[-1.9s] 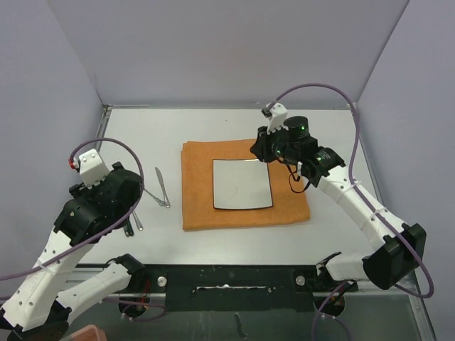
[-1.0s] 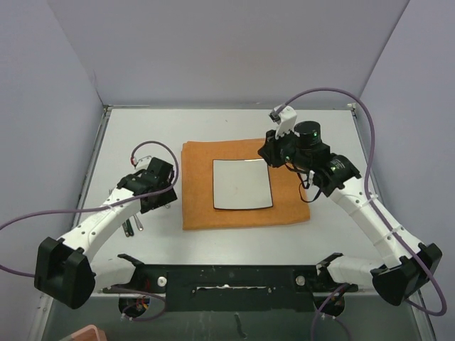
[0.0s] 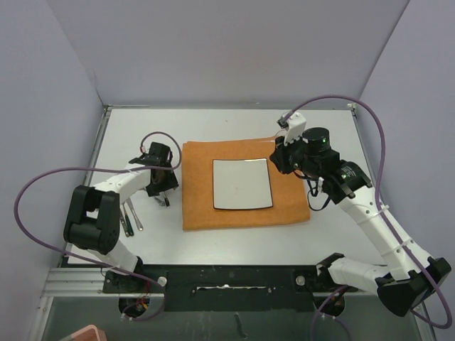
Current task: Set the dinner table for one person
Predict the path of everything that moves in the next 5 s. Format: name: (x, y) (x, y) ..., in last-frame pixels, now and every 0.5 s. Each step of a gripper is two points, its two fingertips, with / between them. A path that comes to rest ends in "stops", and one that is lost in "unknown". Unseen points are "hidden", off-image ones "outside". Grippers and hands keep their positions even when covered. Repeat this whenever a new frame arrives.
silver knife with ornate handle: (163, 188) (164, 183) (164, 179) (166, 169) (183, 161) (205, 163) (202, 175) (204, 176) (206, 177) (206, 178) (205, 181)
robot's left gripper: (159, 193)/(173, 188) (164, 193)/(174, 189) (168, 189)/(169, 189) (165, 173)/(166, 172) (182, 163)/(184, 163) (208, 165)/(209, 165) (201, 180)/(203, 180) (203, 185)/(205, 185) (208, 181)/(209, 181) (205, 183)/(207, 182) (201, 188)/(207, 188)
robot's right gripper: (270, 157)/(272, 156) (269, 157)/(271, 156) (270, 157)/(272, 156) (271, 155)/(273, 155) (273, 151)/(275, 150) (278, 142)/(280, 142) (283, 143)/(285, 142) stops

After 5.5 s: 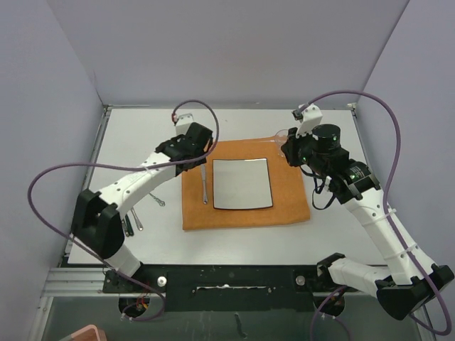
spoon with gold bowl: (150, 194) (150, 194) (150, 194) (150, 194) (150, 193) (151, 191) (155, 187) (175, 178) (194, 181) (198, 185) (198, 184)
robot's left gripper: (186, 160)/(196, 158) (154, 194)/(161, 189) (145, 195)/(150, 190) (146, 196)/(151, 191) (144, 196)/(149, 191) (146, 190)/(147, 190) (150, 187)/(151, 186) (179, 167)/(180, 166) (193, 175)/(194, 175) (197, 181)/(198, 181) (197, 181)/(198, 181)

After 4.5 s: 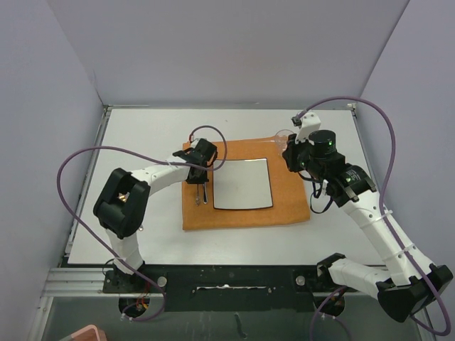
gold fork with dark green handle: (126, 214) hidden hidden (126, 214) (126, 214) (126, 214) (126, 214) (126, 214) (126, 213) (128, 212) (139, 203)
plain silver knife: (133, 210) (133, 210) (133, 210) (133, 210) (133, 210) (133, 210) (133, 210) (133, 210) (133, 210) (134, 209) (145, 201)
robot's left gripper: (197, 181)/(198, 181) (197, 181)/(198, 181) (194, 178)/(200, 178) (165, 157)/(179, 155) (108, 192)/(121, 184) (120, 224)/(130, 214) (116, 219)/(124, 209) (119, 217)/(126, 208) (121, 218)/(125, 211) (126, 213)/(127, 212) (142, 202)/(143, 201)
robot's right gripper: (284, 153)/(286, 153) (286, 152)/(287, 152) (286, 152)/(287, 152) (283, 153)/(286, 152) (264, 157)/(271, 155) (258, 164)/(265, 161) (265, 163)/(272, 160) (266, 164)/(274, 161) (269, 164)/(276, 161) (271, 160)/(279, 158) (271, 160)/(279, 157)

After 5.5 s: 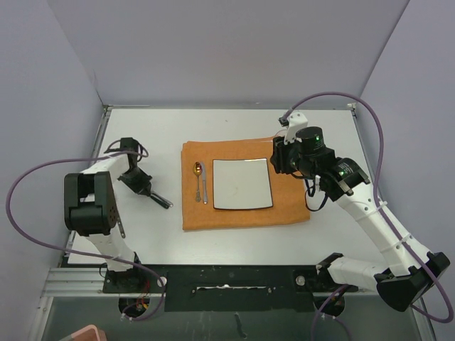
plain silver knife: (154, 194) (159, 189) (162, 185) (162, 185) (162, 185) (162, 185) (162, 185) (162, 185) (162, 185) (159, 188) (157, 190)
robot's left gripper: (148, 195)/(149, 194) (155, 187)/(155, 186) (131, 164)/(135, 162) (122, 185)/(127, 181) (100, 186)/(105, 182) (96, 186)/(102, 181) (98, 188)/(104, 183) (99, 188)/(105, 184) (100, 187)/(106, 183) (99, 187)/(105, 183) (97, 189)/(103, 184)
robot's right gripper: (271, 159)/(279, 157) (270, 160)/(278, 157) (262, 162)/(271, 159) (211, 184)/(217, 177) (189, 179)/(197, 170) (178, 185)/(185, 178) (159, 197)/(164, 189) (166, 195)/(172, 187) (166, 190)/(172, 182) (159, 201)/(164, 193) (160, 199)/(165, 193)

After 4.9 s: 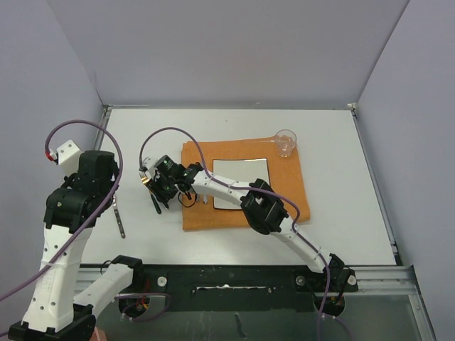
plain silver knife: (157, 190) (159, 189) (162, 188) (167, 187) (169, 182) (168, 180) (166, 183) stops
robot's left gripper: (97, 189)/(103, 184) (97, 189)/(103, 184) (97, 189)/(103, 185) (96, 190)/(101, 185) (97, 193)/(103, 188) (98, 193)/(104, 189) (100, 194)/(106, 191) (98, 197)/(109, 190) (95, 194)/(112, 186) (87, 190)/(106, 181) (87, 194)/(105, 184)
robot's right gripper: (160, 199)/(165, 193) (164, 198)/(169, 193) (169, 198)/(174, 194) (175, 197)/(177, 196) (181, 191)/(183, 190) (173, 174)/(174, 173) (171, 149)/(180, 143) (172, 158)/(191, 143) (185, 142)/(195, 130) (181, 146)/(197, 130) (171, 174)/(187, 159)

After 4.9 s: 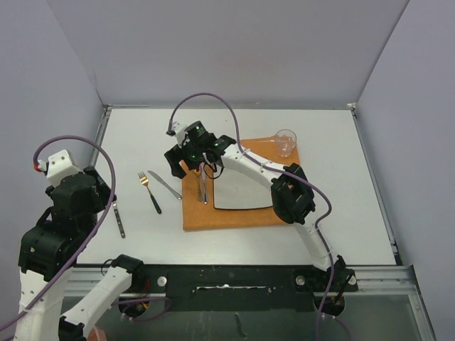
plain silver knife: (165, 185) (165, 185) (165, 185) (165, 184) (166, 183) (166, 183) hidden hidden hidden hidden (168, 170)
robot's left gripper: (86, 193)/(105, 184) (87, 195)/(106, 185) (86, 200)/(104, 190) (78, 201)/(97, 191) (75, 201)/(94, 190) (74, 200)/(93, 189) (70, 199)/(89, 188) (69, 201)/(88, 189) (67, 201)/(86, 189) stops
robot's right gripper: (173, 174)/(189, 158) (157, 175)/(172, 159) (149, 197)/(164, 180) (154, 194)/(168, 179) (160, 189)/(172, 177) (164, 191)/(175, 180) (165, 192)/(174, 184) (166, 191)/(170, 187) (168, 189)/(170, 188) (172, 186)/(174, 185) (168, 172)/(169, 171)

